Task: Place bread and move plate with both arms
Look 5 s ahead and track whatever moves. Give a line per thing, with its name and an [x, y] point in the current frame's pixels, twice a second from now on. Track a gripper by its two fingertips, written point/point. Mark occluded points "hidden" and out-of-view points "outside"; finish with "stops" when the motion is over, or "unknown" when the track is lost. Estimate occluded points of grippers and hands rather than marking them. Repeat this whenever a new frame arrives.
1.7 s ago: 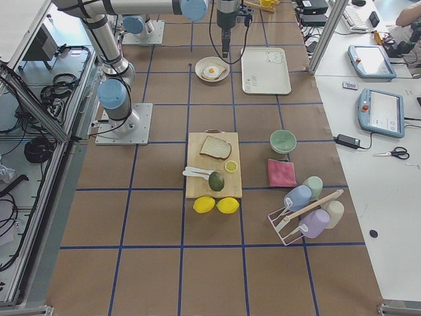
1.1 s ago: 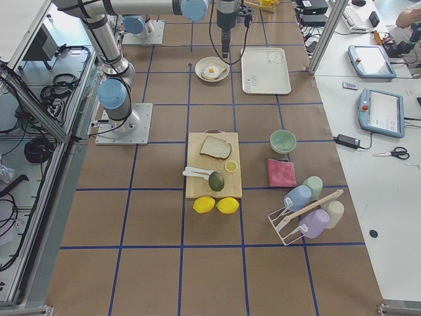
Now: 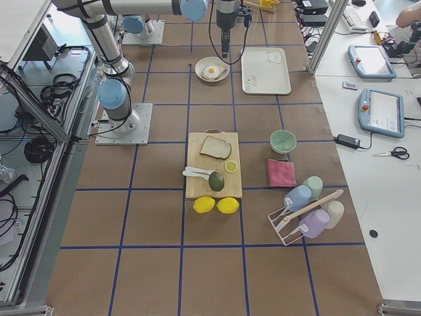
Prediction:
robot's right gripper: [226, 44]/[225, 58] [226, 43]/[225, 56] [226, 43]/[225, 56] [226, 43]/[225, 56] [225, 45]/[224, 58] [226, 51]/[225, 64] [225, 66]/[224, 79] [227, 94]/[224, 105] [229, 112]/[225, 123] [227, 125]/[224, 133] [229, 132]/[226, 140]

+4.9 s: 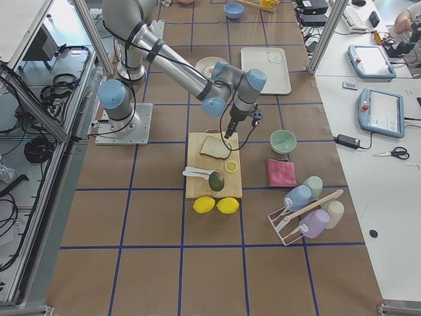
plain bread slice: [216, 147] [216, 147] [216, 147] [216, 147] [216, 147] [216, 141] [216, 127] [216, 107] [213, 80] [211, 66] [211, 66]
robot's right gripper: [229, 131]/[226, 138] [228, 137]/[226, 145] [227, 139]/[224, 146] [225, 140]/[223, 146] [224, 142]/[224, 143] [221, 136]/[221, 137] [220, 120]/[220, 120] [222, 97]/[222, 97] [217, 69]/[217, 69] [214, 51]/[214, 51] [214, 52]/[214, 52]

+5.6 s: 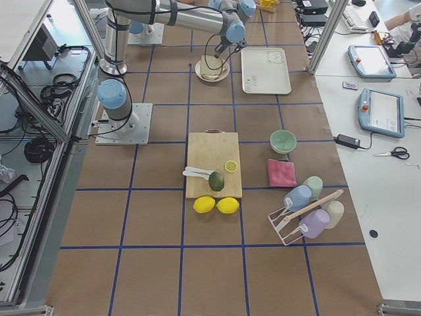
robot's left gripper: outside outside outside outside [215, 8]/[217, 16] [218, 31]/[221, 40] [212, 45]/[216, 54] [208, 49]/[211, 57] [207, 53]/[209, 58] [209, 56]/[210, 59] [210, 58]/[210, 59]
robot's right gripper: [216, 57]/[216, 57] [222, 60]/[222, 60] [230, 56]/[224, 61] [237, 50]/[231, 61] [233, 51]/[233, 64] [232, 47]/[232, 59] [231, 42]/[230, 54] stops

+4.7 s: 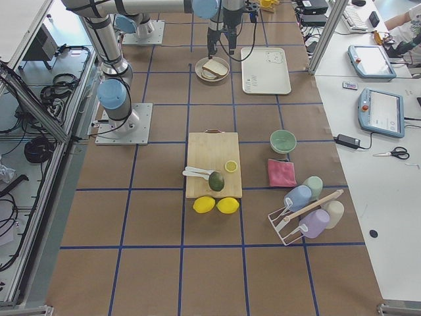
plain bread slice: [215, 68] [218, 67] [220, 67] [227, 63] [239, 55] [251, 57] [265, 61] [271, 63] stops
round cream plate: [212, 69] [215, 69] [217, 68] [223, 65] [235, 58] [248, 59] [261, 63] [267, 65] stops
toast with fried egg: [212, 71] [215, 71] [217, 72] [224, 68] [236, 60] [248, 62] [261, 66] [267, 68] stops
robot's left gripper: [209, 56]/[210, 59] [210, 57]/[210, 58] [212, 55]/[212, 56] [216, 52]/[216, 52] [229, 46]/[229, 46] [246, 46]/[247, 46] [258, 52]/[259, 52] [261, 53]/[261, 54] [260, 53]/[262, 54] [257, 42]/[262, 46] [246, 19]/[252, 23]

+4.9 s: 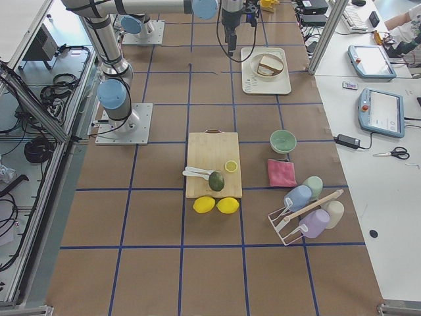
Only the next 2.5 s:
robot's left gripper: [248, 22]/[253, 26] outside/[237, 2] outside outside outside outside

